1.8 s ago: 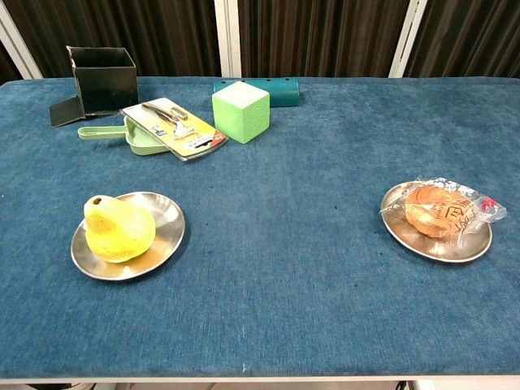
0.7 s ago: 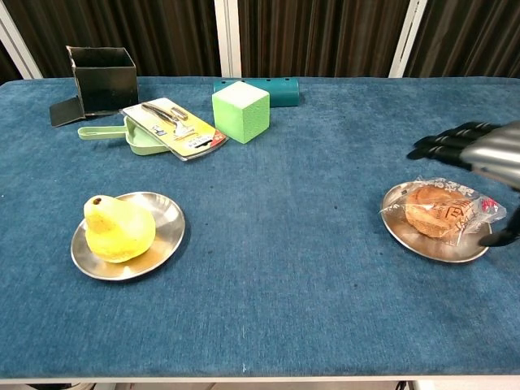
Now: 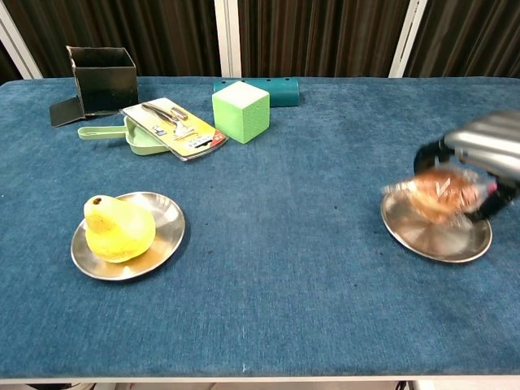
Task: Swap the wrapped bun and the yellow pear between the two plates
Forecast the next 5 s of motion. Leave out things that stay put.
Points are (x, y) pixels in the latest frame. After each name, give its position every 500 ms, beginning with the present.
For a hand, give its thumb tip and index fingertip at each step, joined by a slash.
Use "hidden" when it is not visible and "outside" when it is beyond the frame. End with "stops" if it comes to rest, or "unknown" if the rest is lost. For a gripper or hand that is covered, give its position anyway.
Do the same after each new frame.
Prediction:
wrapped bun: (441, 195) (329, 145) (301, 159) (279, 170) stops
yellow pear: (119, 229) (119, 229) (119, 229) (119, 229) (119, 229) (118, 228) (128, 214) (205, 211) (306, 235) (321, 242) (320, 244)
left robot hand: outside outside outside outside (44, 271)/(92, 149) (127, 262)/(161, 170) (128, 247)/(154, 186) (208, 245)/(228, 185) (311, 270)/(336, 194) (323, 256)/(353, 153) (299, 172)/(311, 81)
right robot hand: (467, 217)/(418, 171) (343, 167)/(310, 120) (344, 183)/(304, 108) (345, 197)/(299, 98) outside outside outside outside outside outside outside

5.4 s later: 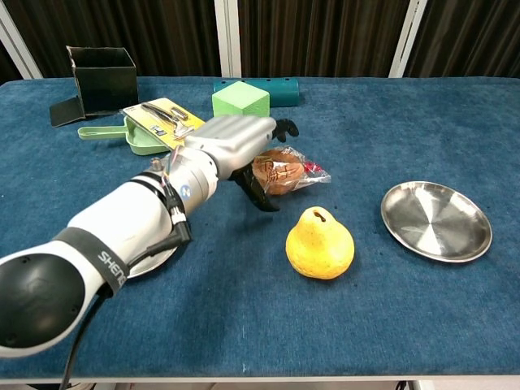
wrapped bun: (279, 170) (275, 167) (226, 144) (130, 200) (118, 220) stops
yellow pear: (320, 244) (320, 244) (320, 244) (320, 244) (320, 244) (320, 244) (320, 243) (324, 227) (387, 192) (433, 181) (442, 189)
left robot hand: (277, 209)/(296, 134) (277, 192)/(284, 141) (229, 168)/(233, 117) (130, 224)/(143, 174) (104, 244)/(149, 153) outside outside outside outside outside outside
right robot hand: outside outside outside outside outside (457, 262)/(386, 151) (369, 276)/(309, 177) (330, 266)/(286, 198) (390, 229)/(357, 180) (445, 222)/(407, 156) (474, 239)/(423, 142)

